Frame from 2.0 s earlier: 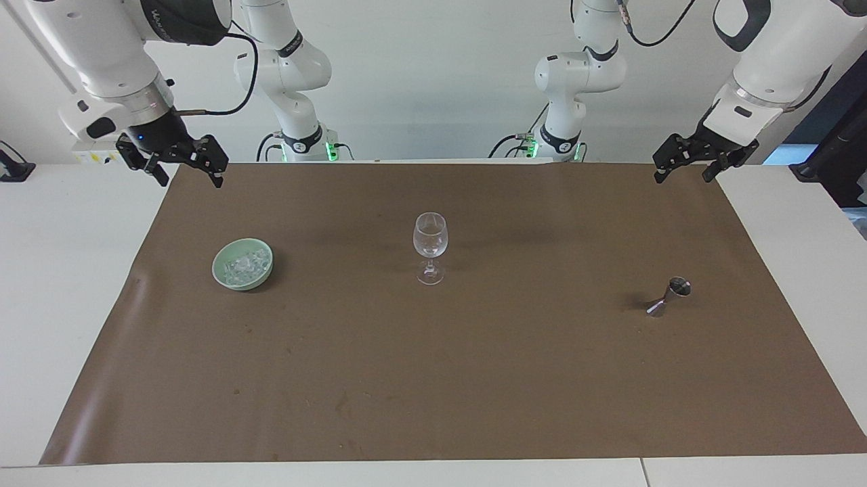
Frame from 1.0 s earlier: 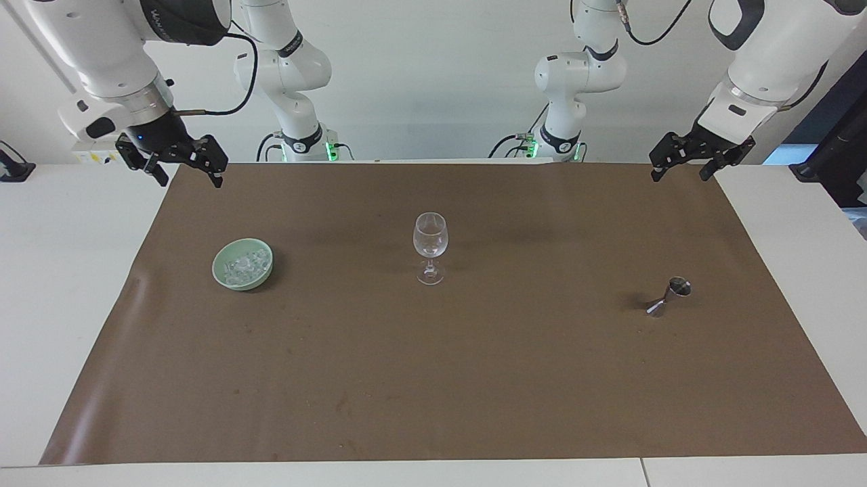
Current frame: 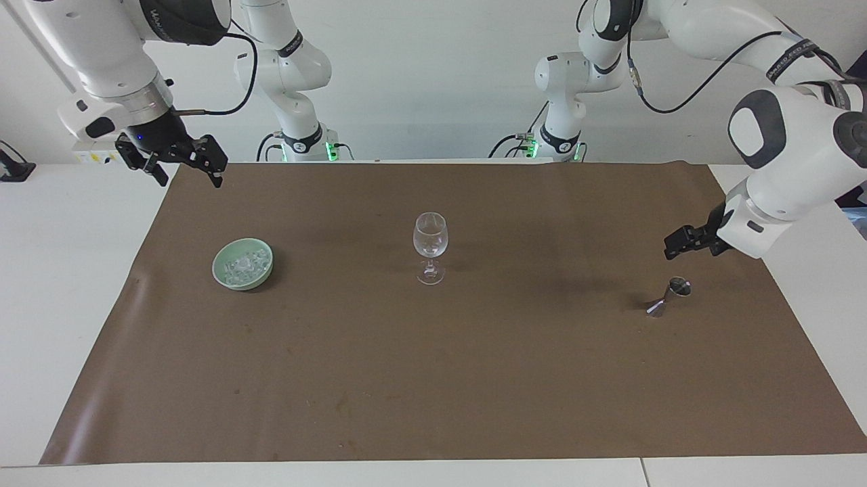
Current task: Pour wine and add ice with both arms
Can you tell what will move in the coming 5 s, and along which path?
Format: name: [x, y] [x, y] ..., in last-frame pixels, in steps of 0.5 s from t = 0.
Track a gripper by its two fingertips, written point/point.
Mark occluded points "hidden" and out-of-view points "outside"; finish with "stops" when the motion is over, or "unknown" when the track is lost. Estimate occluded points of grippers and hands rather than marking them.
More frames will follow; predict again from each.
robot's left gripper: [670, 254]/[712, 250] [671, 284]/[712, 279] [691, 285]/[709, 265] [725, 308]/[712, 273] [724, 308]/[703, 274] [701, 303]/[676, 271] [685, 301]/[660, 270] [677, 310]/[650, 280] [680, 311]/[650, 284] [676, 311]/[647, 284] [663, 305]/[652, 294]

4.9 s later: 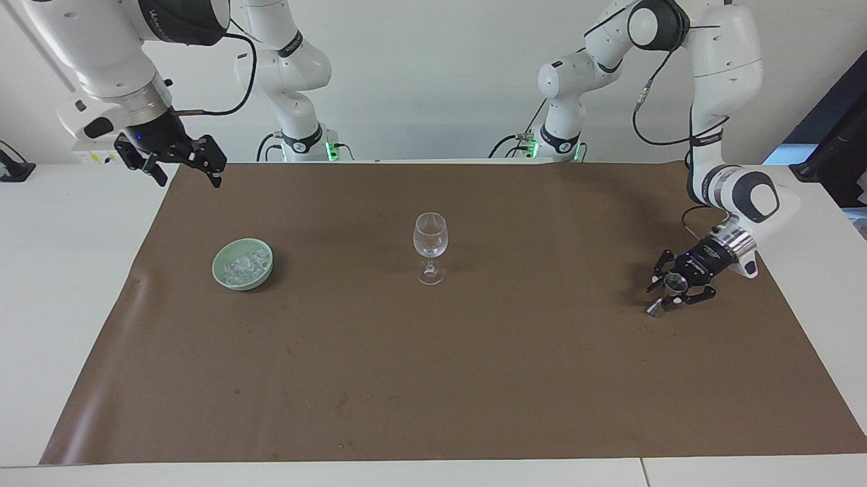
metal jigger: [667, 295] [669, 289] [661, 269] [588, 241] [511, 235] [484, 228] [466, 226] stops
robot's left gripper: [665, 307]/[649, 292] [669, 302]/[662, 296] [658, 282]/[650, 274] [585, 254]/[579, 245] [506, 249]/[502, 240] [472, 240]/[470, 232] [466, 239]/[465, 232] [463, 239]/[463, 232] [464, 241]/[464, 235] [463, 237]/[465, 231] [468, 235]/[470, 230]

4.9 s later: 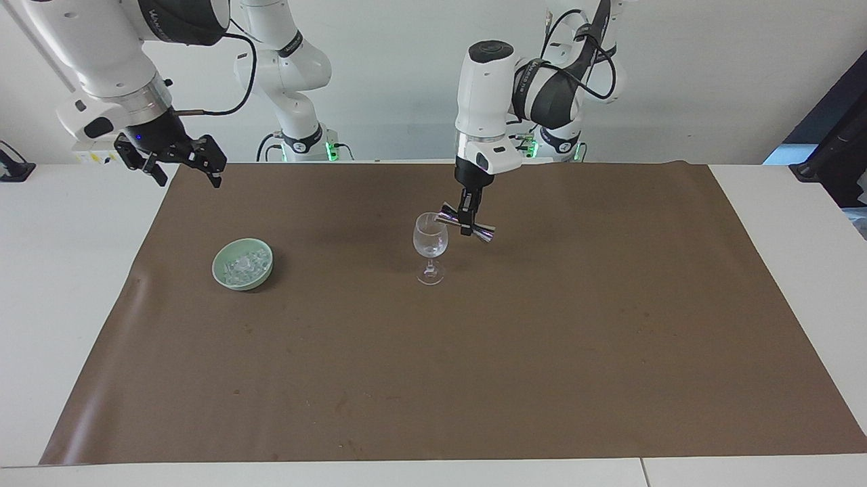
metal jigger: [466, 225] [465, 221] [462, 218] [463, 217] [461, 215] [482, 220] [538, 239] [613, 255] [657, 279] [667, 288] [662, 288]
robot's left gripper: [466, 235]/[468, 229] [466, 231]/[469, 226] [463, 229]/[466, 224] [464, 228]/[467, 223] [464, 225]/[466, 220] [481, 229]/[481, 222] [542, 254]/[539, 246] [616, 268]/[609, 261] [661, 292]/[652, 286] [673, 302]/[664, 297] [666, 300]/[657, 296]
robot's right gripper: [166, 182]/[216, 184] [166, 182]/[216, 184] [166, 182]/[216, 184] [166, 182]/[216, 184] [166, 182]/[216, 184] [166, 182]/[216, 184] [166, 182]/[216, 184] [167, 183]/[217, 184] [188, 207]/[236, 206] [209, 247]/[253, 243] [216, 258]/[258, 253]

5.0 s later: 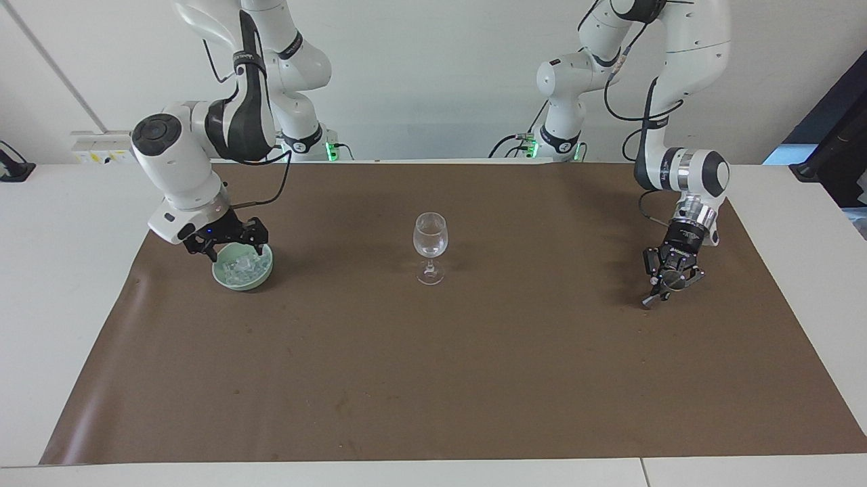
clear ice cube: [242, 265] [242, 265] [242, 265] [242, 265] [242, 265] [242, 265] [242, 265] [242, 265] [242, 265] [240, 263] [240, 248]
robot's left gripper: [666, 300]/[657, 296] [660, 298]/[649, 293] [669, 296]/[633, 278] [669, 279]/[637, 257] [683, 269]/[664, 244] [706, 271]/[700, 245] [688, 258]/[703, 235] [662, 235]/[694, 222] [675, 195]/[717, 190] [668, 184]/[712, 181] [664, 177]/[708, 174]
robot's right gripper: [217, 259]/[259, 253] [219, 266]/[255, 260] [223, 269]/[256, 261] [227, 269]/[255, 262] [231, 268]/[255, 262] [230, 268]/[252, 262] [232, 268]/[250, 263] [234, 268]/[250, 263] [238, 267]/[248, 264] [237, 265]/[247, 262] [228, 251]/[239, 248]

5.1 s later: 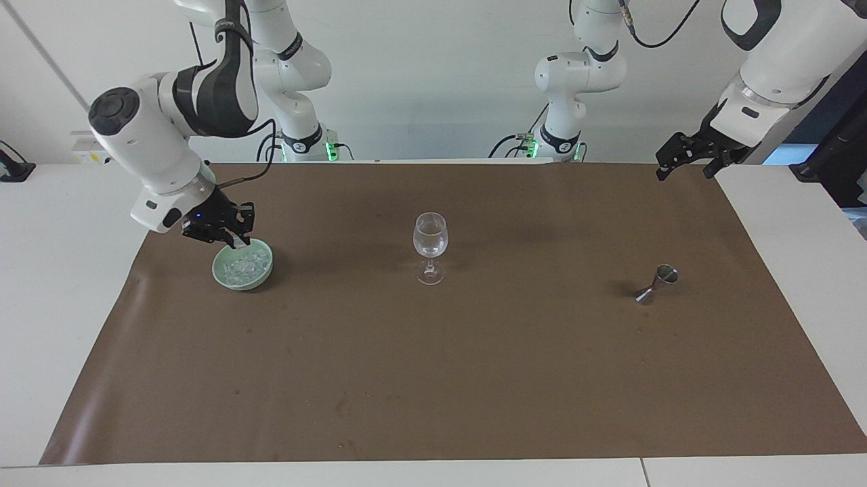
clear ice cube: [240, 243] [329, 210] [416, 199] [431, 219] [427, 222] [435, 215] [435, 215] [432, 218] [431, 245] stops
robot's right gripper: [236, 245]/[247, 242] [326, 211]/[338, 210] [415, 199]/[426, 198] [426, 223]/[437, 222] [423, 224]/[434, 223] [430, 219]/[441, 218] [430, 219]/[440, 218] [426, 220]/[440, 219] [420, 220]/[443, 217] [381, 220]/[406, 218] [289, 192]/[319, 190]

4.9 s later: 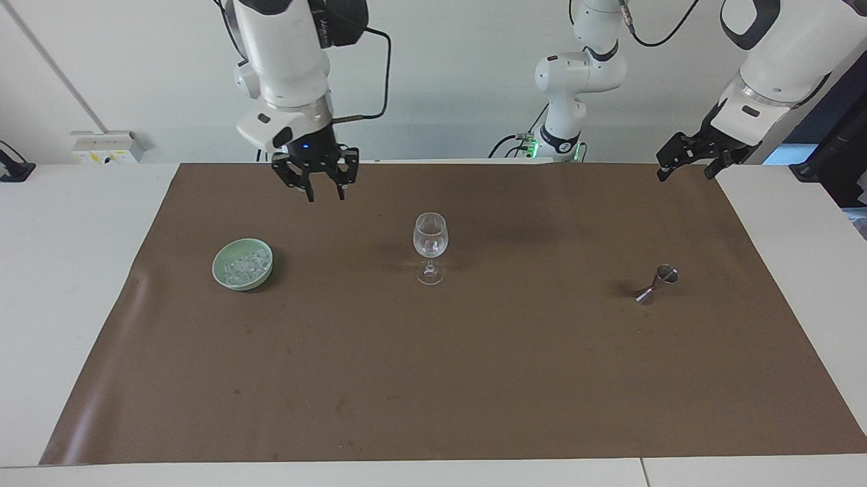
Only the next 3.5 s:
robot's right gripper: [312, 198]/[340, 196] [209, 169]/[263, 165] [173, 166]/[228, 165] [171, 174]/[223, 173] [171, 176]/[224, 175] [157, 177]/[210, 178] [157, 174]/[209, 175] [166, 183]/[216, 183]

